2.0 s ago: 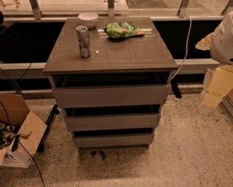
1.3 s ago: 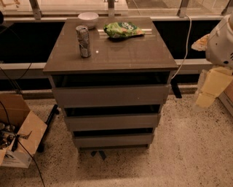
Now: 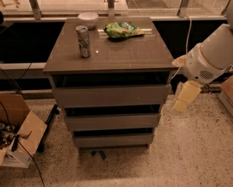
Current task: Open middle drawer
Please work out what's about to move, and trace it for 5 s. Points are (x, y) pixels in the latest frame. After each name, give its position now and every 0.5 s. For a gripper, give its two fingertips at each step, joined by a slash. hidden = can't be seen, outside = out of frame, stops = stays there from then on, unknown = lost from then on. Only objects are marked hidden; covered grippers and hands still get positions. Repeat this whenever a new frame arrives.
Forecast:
robot gripper: (173, 63)/(176, 113) (166, 70)/(166, 117) (160, 77)/(156, 122) (155, 84)/(149, 125) (150, 91)/(143, 129) (149, 94)/(141, 129) (149, 97)/(139, 130) (150, 100)/(140, 132) (151, 104)/(142, 134) (151, 106)/(142, 135) (150, 108)/(142, 135)

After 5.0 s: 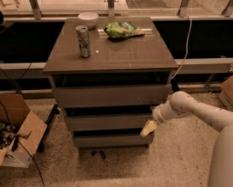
gray drawer: (112, 118) (112, 118) (112, 118) (112, 118) (112, 118) (112, 121) (112, 122) (112, 122) (112, 122) (112, 124) (112, 125)
robot gripper: (150, 108)/(142, 135) (149, 108)/(140, 134) (148, 108)/(138, 133) (146, 109)/(136, 132) (144, 110)/(135, 129) (142, 114)/(138, 124) (140, 118)/(138, 124) (140, 118)/(138, 124) (139, 118)/(138, 124) (145, 118)/(141, 137) (152, 121)/(148, 146)

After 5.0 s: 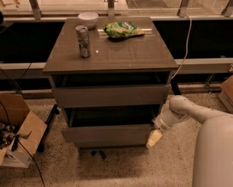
robot gripper: (152, 121)/(148, 146) (152, 123)/(148, 144) (152, 125)/(149, 137) (152, 125)/(149, 137) (152, 125)/(149, 137) (152, 125)/(149, 141) (152, 125)/(149, 146) (152, 125)/(149, 143) (152, 125)/(149, 139) (150, 125)/(147, 139) (143, 127)/(142, 137)

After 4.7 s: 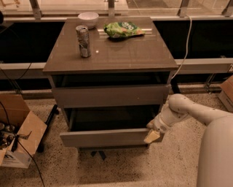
gray drawer: (112, 127) (113, 127) (113, 127) (113, 127) (113, 127) (113, 127) (113, 127) (113, 128) (113, 131) (113, 133) (114, 136)
robot gripper: (147, 126)/(145, 141) (141, 128)/(141, 134) (138, 128)/(139, 132) (137, 127)/(138, 132) (136, 125)/(137, 132) (139, 124)/(140, 142) (142, 122)/(144, 152) (142, 128)/(142, 153) (141, 134)/(142, 149) (142, 139)/(143, 147) (146, 144)/(146, 150)

